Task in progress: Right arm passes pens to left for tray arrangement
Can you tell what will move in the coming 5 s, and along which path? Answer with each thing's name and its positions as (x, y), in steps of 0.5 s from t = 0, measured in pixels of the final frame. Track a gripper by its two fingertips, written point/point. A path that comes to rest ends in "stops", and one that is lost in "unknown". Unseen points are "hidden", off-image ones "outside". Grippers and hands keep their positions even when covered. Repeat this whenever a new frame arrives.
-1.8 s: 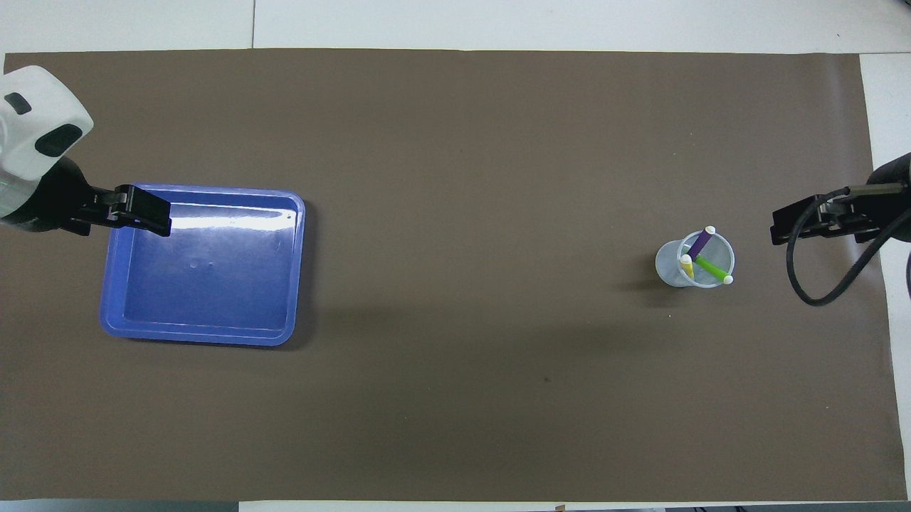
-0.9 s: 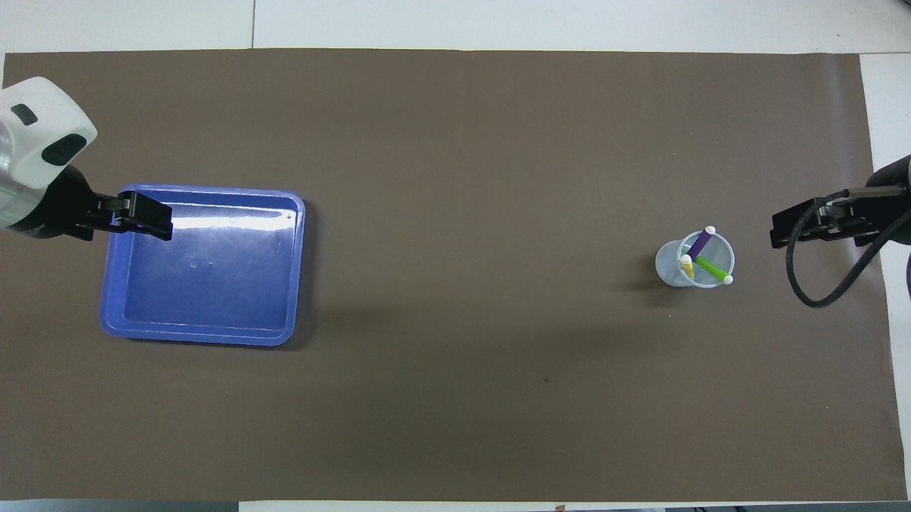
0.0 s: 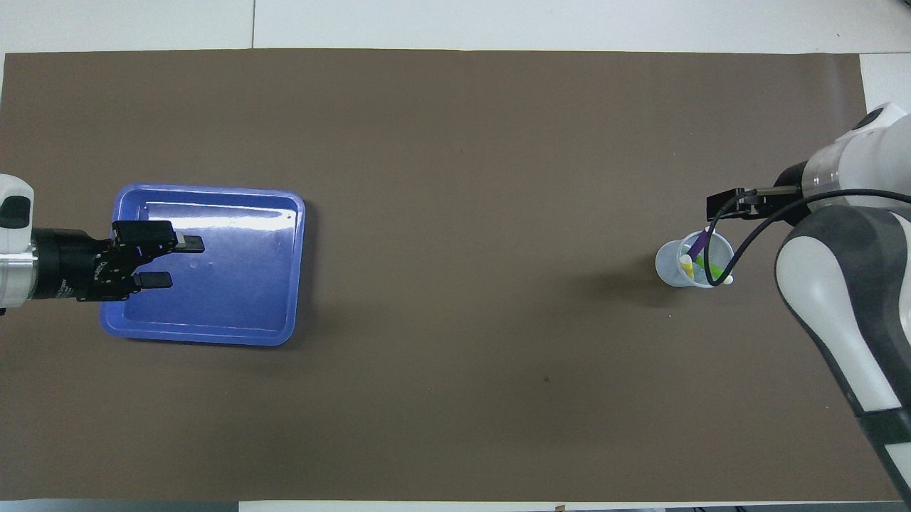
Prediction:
purple pen: (695, 250) (695, 250) (695, 250) (695, 250) (693, 250) (705, 245) (739, 250) (643, 244) (532, 237) (423, 230) (364, 230)
robot's left gripper: (198, 243)/(169, 276) (200, 209)/(196, 260) (199, 206)/(197, 259) (200, 204)/(198, 257) (200, 203)/(199, 257) (201, 203)/(199, 257) (266, 200)/(259, 260) (303, 201)/(296, 265) (301, 198)/(296, 263) (295, 192)/(294, 262) (308, 201)/(309, 278)
robot's right gripper: (769, 213)/(709, 213) (735, 221)/(685, 221) (723, 226)/(686, 226) (712, 231)/(691, 231) (707, 231)/(697, 231) (720, 225)/(709, 224) (768, 225)/(756, 224) (719, 226)/(709, 221) (574, 234)/(568, 223) (465, 229)/(462, 215) (399, 232)/(397, 218)

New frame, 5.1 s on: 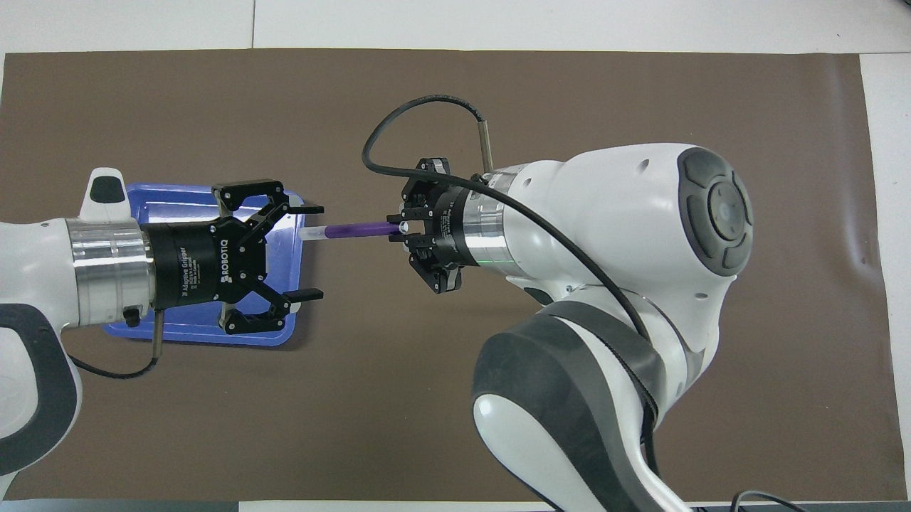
purple pen: (353, 230) (337, 247) (333, 250) (333, 250) (330, 256) (327, 256) (313, 250) (267, 234) (235, 249) (222, 259) (241, 257)
robot's left gripper: (316, 209)/(316, 286) (331, 223)/(331, 298) (319, 224)/(323, 293) (321, 228)/(325, 287) (323, 242)/(325, 266) (320, 245)/(322, 259) (306, 239)/(307, 252) (260, 222)/(260, 236) (213, 230)/(207, 239) (227, 248)/(218, 250) (247, 249)/(238, 249)
robot's right gripper: (394, 234)/(392, 219) (370, 251)/(368, 237) (368, 253)/(365, 239) (368, 253)/(365, 239) (367, 256)/(365, 242) (365, 258)/(362, 244) (380, 270)/(371, 218) (492, 264)/(457, 199) (627, 232)/(566, 197) (753, 192)/(682, 184) (838, 202)/(759, 201)

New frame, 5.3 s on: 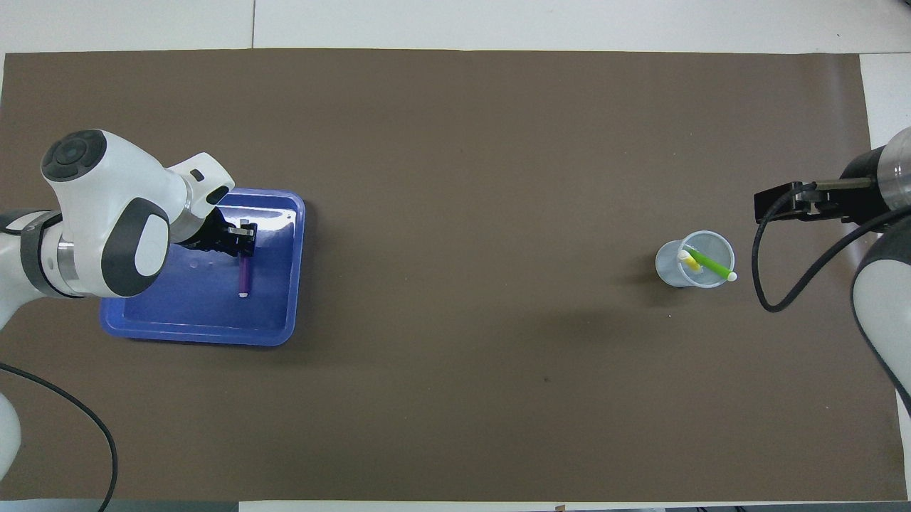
yellow pen: (692, 263) (692, 263) (692, 263) (692, 263) hidden hidden hidden hidden hidden hidden (585, 271)
robot's left gripper: (250, 249)/(236, 250) (259, 246)/(211, 248) (237, 209)/(189, 231) (205, 167)/(184, 223) (174, 158)/(173, 223) (174, 157)/(174, 223) (172, 155)/(173, 220) (172, 155)/(173, 220) (172, 154)/(173, 220) (174, 154)/(175, 221) (189, 150)/(195, 221)
robot's right gripper: (841, 213)/(761, 214) (806, 219)/(729, 224) (744, 230)/(678, 239) (710, 236)/(655, 255) (707, 247)/(661, 268) (698, 245)/(662, 261) (694, 245)/(663, 258) (686, 248)/(676, 253) (732, 239)/(720, 244) (730, 241)/(717, 242) (607, 259)/(598, 252)

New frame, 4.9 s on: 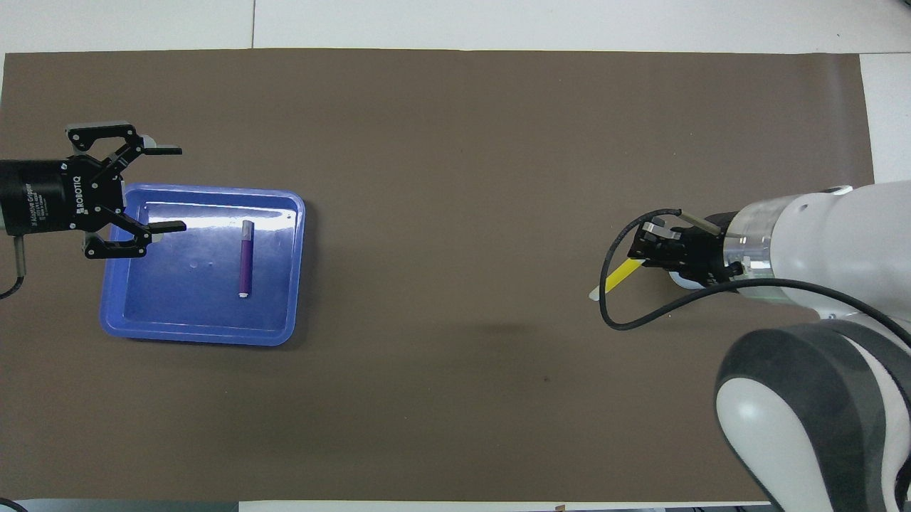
yellow pen: (621, 274) (467, 259) (369, 259) (343, 267) (337, 270) (337, 271) (337, 271) (332, 269) (321, 266) (282, 263) (225, 275)
robot's left gripper: (178, 150)/(182, 220) (280, 170)/(278, 244) (336, 182)/(344, 256) (337, 203)/(345, 275) (335, 220)/(340, 288) (337, 241)/(341, 292) (334, 242)/(338, 291) (334, 261)/(335, 276) (331, 260)/(332, 274) (279, 246)/(279, 259) (204, 281)/(196, 288)
robot's right gripper: (639, 257)/(629, 251) (499, 245)/(493, 233) (400, 247)/(397, 233) (374, 260)/(370, 246) (372, 260)/(369, 246) (372, 260)/(369, 246) (372, 261)/(368, 247) (370, 265)/(367, 251) (379, 274)/(369, 238) (501, 267)/(457, 209) (650, 256)/(587, 233)

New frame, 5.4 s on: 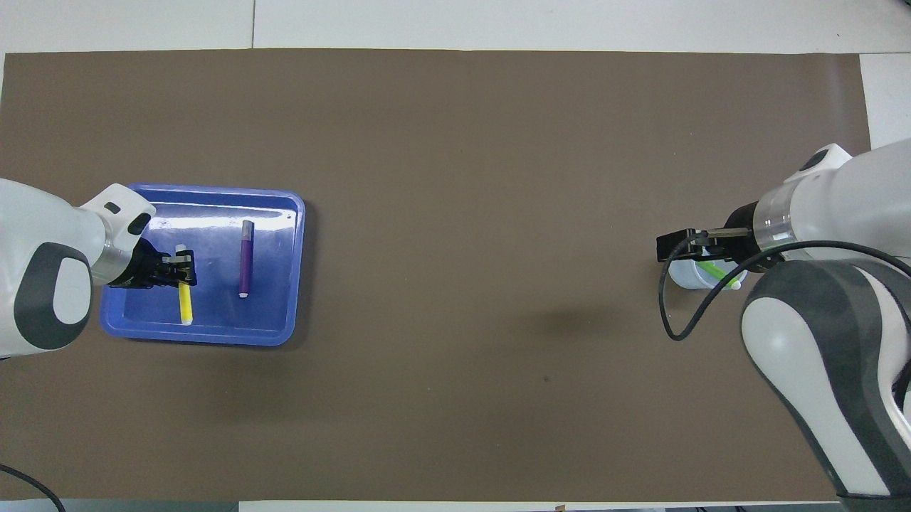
green pen: (716, 270) (716, 270) (716, 270) (713, 268) (712, 263) (724, 265) (632, 268) (519, 269) (417, 268) (348, 266) (328, 275)
robot's left gripper: (191, 278)/(181, 281) (200, 270)/(191, 271) (204, 268)/(185, 270) (214, 264)/(165, 270) (213, 263)/(163, 269) (193, 241)/(137, 253) (220, 203)/(181, 253) (252, 188)/(242, 260) (279, 195)/(288, 271) (300, 218)/(308, 295) (306, 234)/(310, 312)
robot's right gripper: (720, 254)/(658, 253) (758, 265)/(706, 276) (747, 278)/(703, 287) (730, 284)/(718, 286) (732, 280)/(722, 282) (757, 291)/(746, 292) (676, 299)/(665, 296) (528, 296)/(520, 286) (426, 295)/(419, 282) (344, 287)/(338, 272) (317, 297)/(311, 283)

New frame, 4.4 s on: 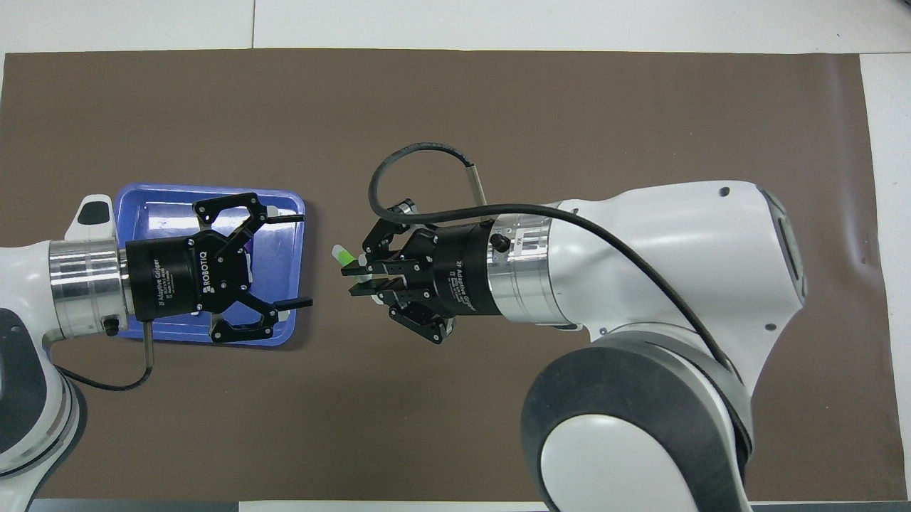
green pen: (352, 265) (331, 273) (316, 280) (315, 281) (304, 283) (289, 290) (253, 292) (203, 286) (159, 280) stops
robot's left gripper: (299, 218)/(307, 294) (306, 231)/(310, 309) (311, 247)/(314, 311) (317, 266)/(318, 291) (313, 275)/(313, 290) (297, 274)/(297, 288) (245, 295)/(241, 305) (175, 288)/(167, 292) (165, 275)/(156, 277) (164, 274)/(155, 275) (178, 270)/(134, 277)
robot's right gripper: (355, 286)/(348, 272) (318, 297)/(312, 282) (313, 301)/(307, 286) (312, 302)/(306, 287) (315, 310)/(304, 285) (445, 296)/(401, 229) (614, 261)/(557, 225) (762, 220)/(692, 213) (864, 211)/(782, 210) (882, 227)/(794, 226) (866, 240)/(780, 237)

